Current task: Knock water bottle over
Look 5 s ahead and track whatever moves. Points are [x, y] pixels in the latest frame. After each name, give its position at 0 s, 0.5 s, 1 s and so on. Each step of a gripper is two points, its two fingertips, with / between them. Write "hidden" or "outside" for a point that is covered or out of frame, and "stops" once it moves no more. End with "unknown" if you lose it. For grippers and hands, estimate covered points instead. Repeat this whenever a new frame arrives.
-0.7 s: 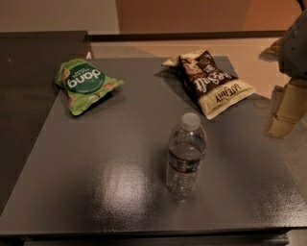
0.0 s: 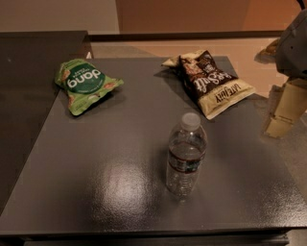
clear plastic water bottle: [186, 158] [186, 158] [186, 158] [186, 158] [186, 158] [186, 158] [188, 153] [194, 143] [210, 127] [226, 117] [232, 124]
robot gripper: [269, 140]/[255, 58] [255, 160]/[238, 71] [241, 179]/[220, 84] [222, 197]/[200, 97] [201, 198]/[185, 108] [184, 184]/[174, 122] [178, 166]/[174, 129] [183, 153]/[180, 124] [199, 138]/[195, 111] [216, 130]/[210, 104] [221, 139]/[216, 112]

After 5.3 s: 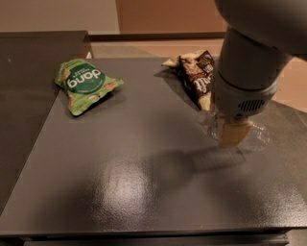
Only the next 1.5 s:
clear plastic water bottle: [234, 131] [227, 137] [221, 143] [249, 204]
robot gripper: [224, 148]/[219, 121] [216, 156]/[212, 129] [209, 163]/[206, 135] [219, 181]/[207, 114]

